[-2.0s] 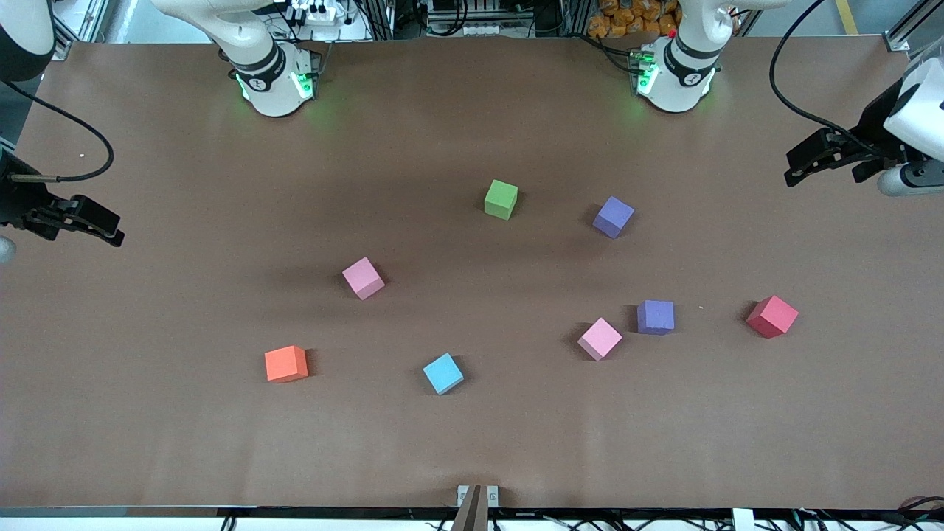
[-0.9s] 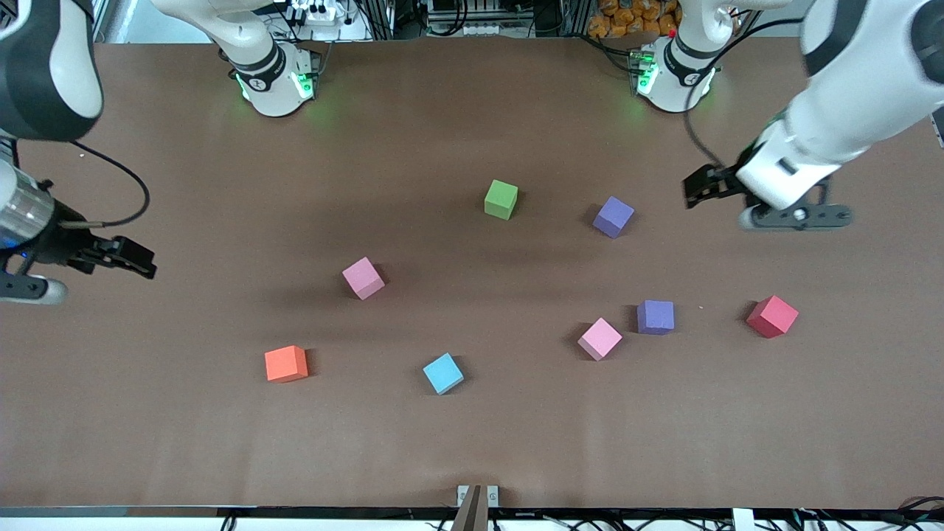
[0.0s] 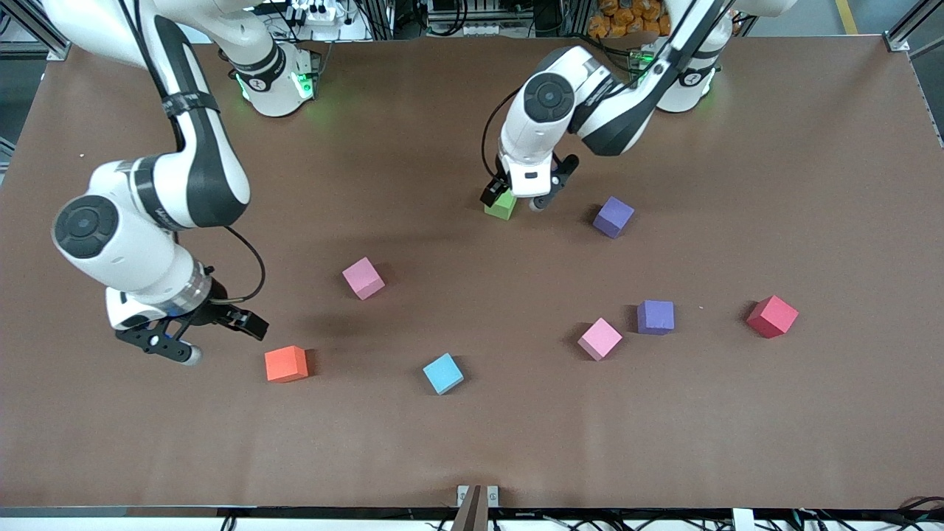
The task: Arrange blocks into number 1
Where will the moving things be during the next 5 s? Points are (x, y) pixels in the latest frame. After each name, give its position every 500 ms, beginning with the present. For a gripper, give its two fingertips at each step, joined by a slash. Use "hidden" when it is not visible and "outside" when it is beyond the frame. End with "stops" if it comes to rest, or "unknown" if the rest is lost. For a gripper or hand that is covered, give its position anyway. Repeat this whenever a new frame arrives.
green block: (500, 199) (500, 199) (500, 199) (500, 199) (500, 202) (479, 183) (466, 144) (467, 131) stops
robot's left gripper: (490, 200)/(515, 169) (496, 202)/(517, 174) (497, 206)/(513, 175) (495, 211)/(508, 180) (494, 208)/(505, 188) (472, 184)/(489, 173) (456, 141)/(475, 137) (458, 125)/(477, 126) (457, 121)/(476, 121) (458, 121)/(480, 121) (446, 119)/(481, 120)
robot's right gripper: (219, 320)/(260, 335) (244, 316)/(275, 337) (259, 327)/(286, 351) (268, 327)/(298, 348) (306, 299)/(329, 327) (338, 276)/(356, 304) (335, 262)/(355, 290) (338, 262)/(358, 289) (337, 266)/(358, 292) (342, 271)/(362, 297) (358, 272)/(375, 291)

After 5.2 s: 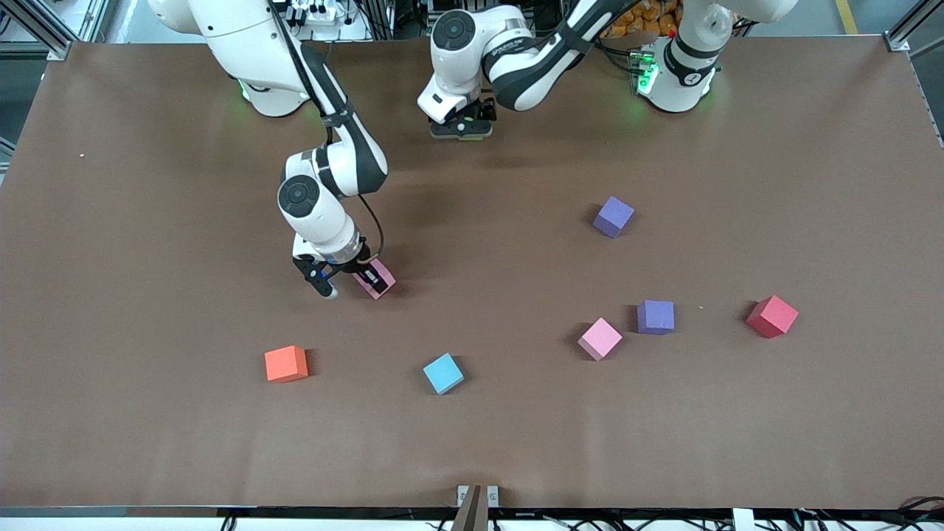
pink block: (373, 279) (406, 242) (440, 205) (463, 174) (469, 156) (472, 150) stops
purple block: (614, 217) (614, 217) (614, 217) (614, 217) (614, 217) (614, 217) (614, 217) (614, 217) (609, 218) (596, 222) (568, 213)
robot's left gripper: (443, 125)/(480, 124) (485, 195)/(523, 183) (571, 268)/(607, 248) (627, 273)/(659, 249) (624, 257)/(650, 230) (604, 242)/(628, 215) (608, 231)/(632, 204) (609, 229)/(632, 202) (605, 230)/(628, 203) (597, 228)/(614, 213) (545, 213)/(567, 206)
robot's right gripper: (365, 272)/(380, 288) (383, 259)/(402, 269) (438, 208)/(462, 209) (449, 171)/(473, 170) (458, 152)/(481, 152) (462, 151)/(484, 151) (460, 148)/(485, 147) (455, 148)/(490, 148) (409, 162)/(447, 163) (296, 228)/(332, 241) (248, 297)/(283, 313)

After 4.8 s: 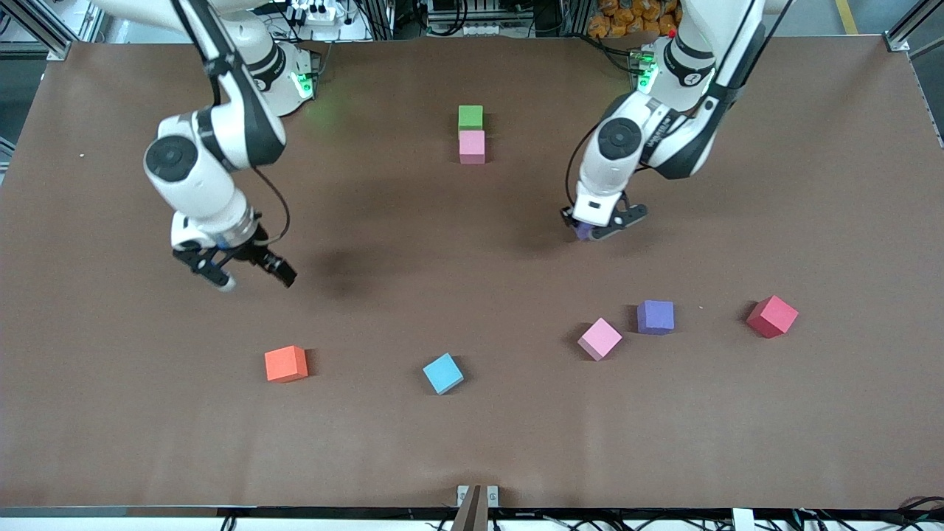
purple block: (588, 224) (544, 199) (502, 177) (484, 180) (475, 179) stops
orange block: (286, 364) (286, 364) (286, 364) (286, 364) (284, 365) (278, 367) (273, 360) (281, 322) (315, 278) (346, 261) (431, 220)
robot's left gripper: (573, 224)/(593, 213) (517, 194)/(540, 189) (489, 173)/(512, 172) (471, 178)/(494, 177) (461, 174)/(483, 174) (462, 172)/(483, 172) (461, 170)/(483, 171) (461, 171)/(484, 171) (445, 173)/(481, 172) (488, 203)/(527, 193) (599, 271)/(639, 255)
robot's right gripper: (257, 265)/(288, 285) (236, 327)/(277, 332) (245, 349)/(287, 348) (256, 355)/(296, 355) (262, 359)/(302, 359) (264, 369)/(291, 369) (260, 361)/(287, 362) (266, 320)/(292, 324) (303, 275)/(327, 282) (338, 256)/(362, 263) (427, 213)/(451, 216)

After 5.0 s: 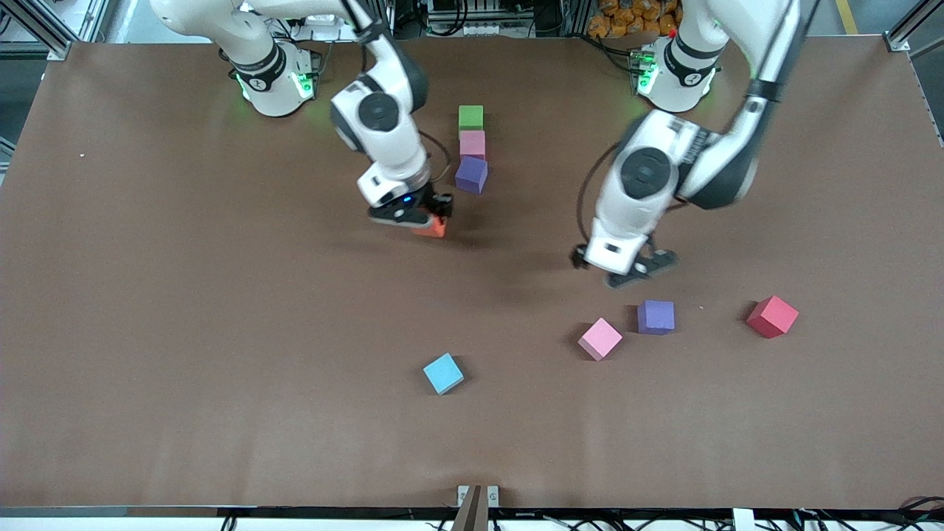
orange block: (429, 221) (454, 205) (478, 190) (476, 192) stops
purple block: (655, 317) (655, 317) (655, 317) (655, 317) (655, 317) (655, 317) (655, 317) (657, 316) (658, 316) (625, 282) (544, 245)
robot's left gripper: (589, 267)/(628, 251) (666, 289)/(709, 276) (655, 285)/(699, 282) (656, 287)/(697, 294) (651, 293)/(691, 298) (649, 309)/(689, 307) (644, 314)/(684, 312) (643, 319)/(681, 317) (648, 319)/(672, 318) (626, 279)/(652, 280) (529, 237)/(553, 237)
robot's right gripper: (420, 216)/(445, 219) (461, 197)/(485, 199) (467, 190)/(491, 190) (465, 191)/(489, 192) (457, 195)/(489, 196) (426, 200)/(463, 205) (310, 247)/(351, 257) (188, 252)/(237, 265) (151, 231)/(205, 245) (110, 216)/(168, 228) (89, 217)/(150, 222)

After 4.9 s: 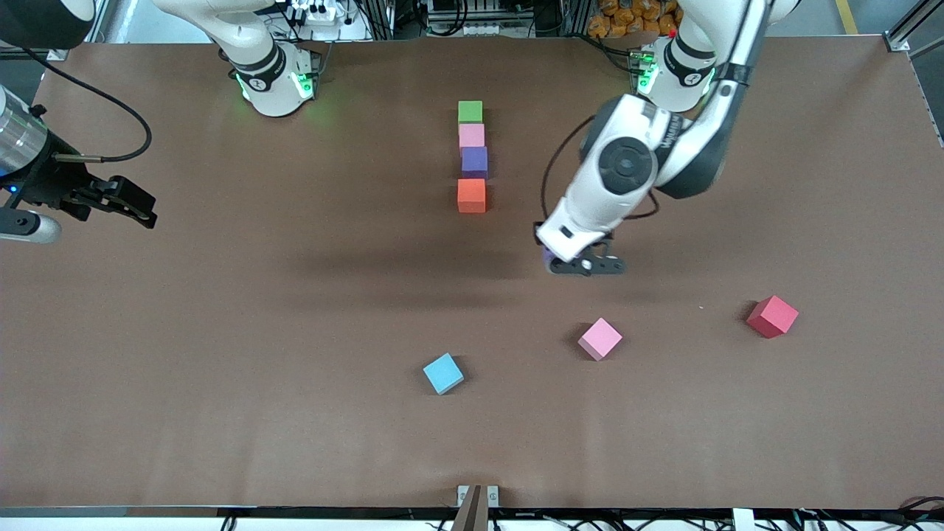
purple block: (559, 254) (505, 223) (492, 221) (480, 219) stops
robot's left gripper: (551, 248)/(576, 248) (491, 219)/(513, 219) (472, 218)/(493, 218) (463, 215)/(484, 215) (463, 217)/(484, 217) (463, 217)/(483, 217) (462, 217)/(483, 217) (449, 222)/(488, 222) (515, 253)/(560, 245) (642, 284)/(688, 267) (756, 250)/(804, 232)

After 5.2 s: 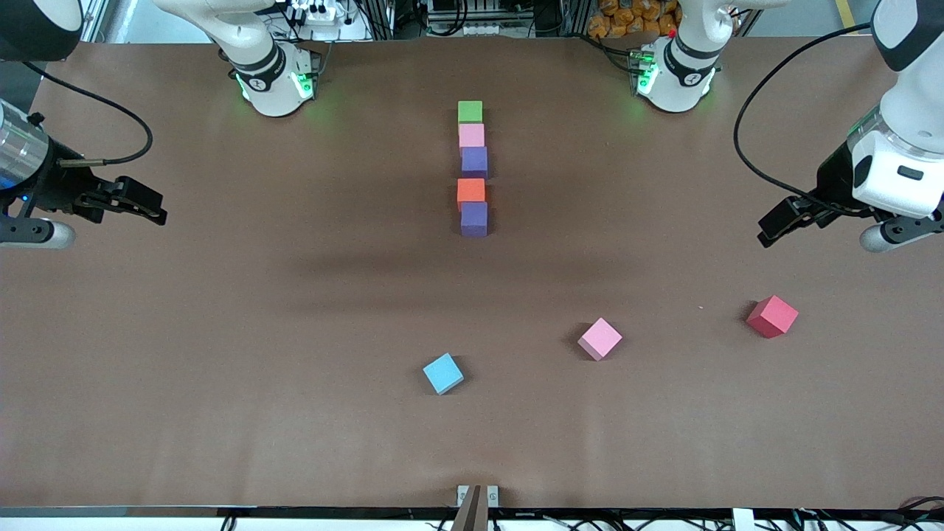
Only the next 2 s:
robot's left gripper: (764, 244)/(814, 225) (783, 216)/(842, 204) (754, 198)/(813, 192) (748, 194)/(808, 192) (745, 193)/(806, 192)

